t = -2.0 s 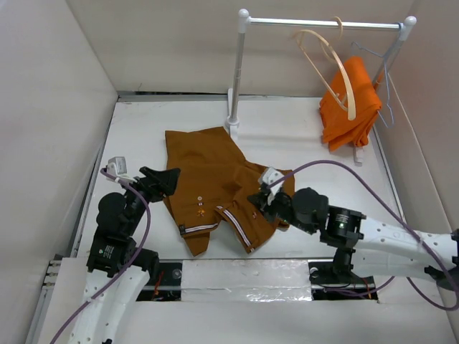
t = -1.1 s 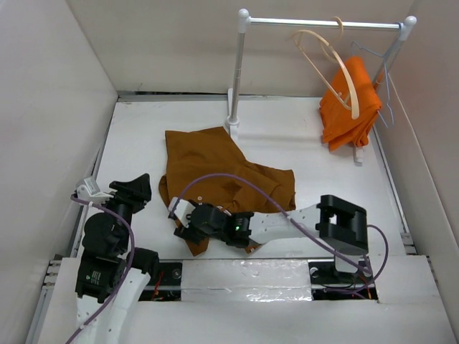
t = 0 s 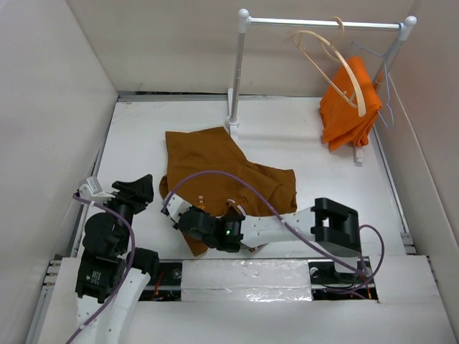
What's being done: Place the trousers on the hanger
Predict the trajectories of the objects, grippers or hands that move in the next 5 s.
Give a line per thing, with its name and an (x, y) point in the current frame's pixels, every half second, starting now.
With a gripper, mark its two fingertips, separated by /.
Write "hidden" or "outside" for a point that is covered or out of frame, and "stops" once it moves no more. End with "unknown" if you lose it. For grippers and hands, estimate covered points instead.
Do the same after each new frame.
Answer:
brown trousers: (219, 186) (226, 179) (242, 168) (244, 167) (247, 166) (262, 161) (260, 184) (264, 189) stops
robot's left gripper: (139, 181)/(150, 174) (167, 189)/(180, 180) (170, 202)/(184, 191) (168, 209)/(178, 199) (180, 197)/(181, 195) (138, 136)/(140, 135) (127, 155)/(129, 153) (136, 140)/(156, 130) (126, 153)/(143, 141) (140, 155)/(153, 142) (132, 177)/(142, 164)
robot's right gripper: (185, 212)/(186, 211) (253, 141)/(255, 140) (312, 131)/(314, 131) (317, 129)/(319, 129) (316, 129)/(318, 128) (334, 141)/(336, 140) (337, 142)/(339, 142) (360, 152)/(363, 154) (312, 139)/(312, 139) (253, 181)/(257, 179) (190, 171)/(202, 161)

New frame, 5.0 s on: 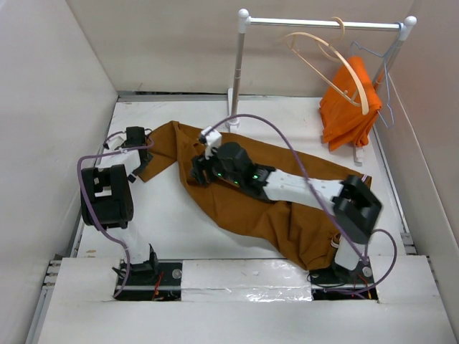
brown trousers: (267, 189) (267, 189) (264, 188) (260, 189) (258, 190) (258, 190) (258, 190) (258, 190) (257, 188) (258, 185) (258, 184)
robot's left gripper: (132, 177)/(142, 164) (134, 168)/(138, 164) (130, 145)/(131, 144) (112, 128)/(120, 119) (138, 148)/(147, 139) (182, 154)/(194, 147) (205, 174)/(219, 171) (187, 175)/(200, 171) (175, 175)/(191, 168) (161, 175)/(174, 165) (155, 169)/(164, 155)
robot's right gripper: (190, 171)/(202, 161) (183, 171)/(183, 171) (177, 221)/(177, 221) (194, 249)/(200, 223) (252, 197)/(253, 196) (313, 178)/(330, 182) (351, 178)/(366, 191) (356, 179)/(367, 190) (352, 161)/(352, 161) (360, 147)/(361, 148) (333, 156)/(342, 163)

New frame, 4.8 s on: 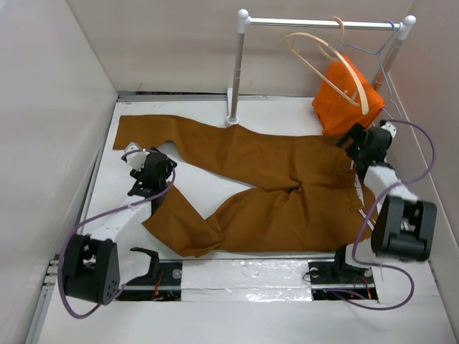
robot's left gripper: (156, 171)/(167, 159) (147, 157)/(154, 143) (126, 159)/(134, 147) (124, 155)/(129, 148) (122, 149)/(123, 148) (115, 151)/(119, 146) (116, 144)/(122, 137) (116, 144)/(117, 143) (120, 148)/(124, 144) (162, 163)/(171, 158) (166, 182)/(176, 178)
robot's right gripper: (341, 140)/(359, 153) (311, 178)/(311, 178) (275, 187)/(275, 187) (266, 189)/(266, 189) (259, 193)/(259, 193) (257, 193)/(257, 193) (256, 193)/(256, 193) (255, 193)/(255, 193) (249, 196)/(249, 196) (250, 194)/(250, 194) (252, 194)/(253, 192)

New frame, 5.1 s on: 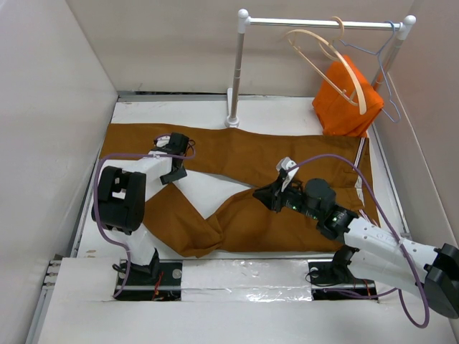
brown trousers: (255, 186) (255, 186) (255, 186) (251, 186) (248, 185) stops
robot's left gripper: (167, 182)/(176, 179) (161, 182)/(171, 178) (169, 186)/(171, 185) (133, 170)/(135, 168) (86, 164)/(87, 162) (88, 162)/(89, 161) (97, 169)/(111, 154) (92, 210)/(96, 201) (92, 229)/(96, 213) (96, 226)/(98, 214) (99, 213)/(99, 211)
robot's right gripper: (252, 194)/(253, 192) (251, 195)/(252, 193) (251, 195)/(252, 193) (251, 194)/(253, 192) (256, 190)/(258, 188) (281, 177)/(281, 177) (278, 182)/(278, 182) (271, 187)/(271, 187) (272, 188)/(272, 188) (270, 190)/(270, 190) (273, 186)/(273, 186)

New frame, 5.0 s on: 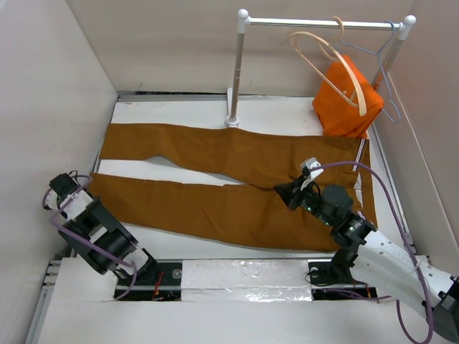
brown trousers: (245, 186) (247, 184) (249, 183) (244, 180) (227, 176) (227, 176) (227, 176) (231, 177) (255, 186) (261, 193) (247, 181)
wooden hanger: (330, 66) (328, 66) (331, 66) (329, 67) (330, 68) (330, 68) (327, 69) (325, 70) (325, 70) (321, 70) (318, 69)
robot's left gripper: (99, 213)/(99, 211) (108, 173)/(109, 171) (129, 170)/(130, 169) (131, 170)/(132, 169) (128, 171)/(129, 170) (133, 169)/(135, 168) (123, 163)/(124, 162) (122, 165)/(124, 164) (131, 167)/(132, 166) (125, 168)/(126, 166) (111, 169)/(112, 167)
robot's right gripper: (274, 186)/(274, 186) (288, 185)/(302, 183) (341, 180)/(351, 187) (294, 171)/(302, 174) (263, 156)/(274, 158) (320, 175)/(329, 182) (343, 200)/(351, 211) (341, 204)/(341, 204) (392, 199)/(392, 199) (403, 205)/(403, 205) (396, 164)/(396, 164)

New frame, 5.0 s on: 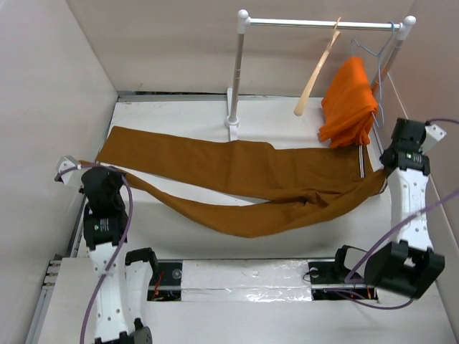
brown trousers: (247, 181) (237, 166) (242, 161) (246, 159) (247, 158) (247, 158) (247, 158) (251, 167) (250, 183) (250, 187) (251, 187)
robot's left gripper: (111, 169)/(112, 167) (98, 165)/(99, 163) (99, 145)/(100, 144) (108, 125)/(114, 120) (114, 146)/(125, 137) (124, 171)/(136, 156) (135, 170)/(141, 163) (138, 171)/(139, 170) (126, 193)/(136, 181) (177, 156)/(179, 155) (229, 187)/(230, 187)
robot's right gripper: (396, 163)/(396, 163) (387, 131)/(387, 131) (377, 130)/(377, 130) (369, 130)/(379, 139) (359, 142)/(367, 153) (343, 179)/(351, 190) (345, 181)/(346, 182) (359, 186)/(359, 186) (363, 192)/(376, 209) (367, 202)/(377, 222) (372, 198)/(372, 198)

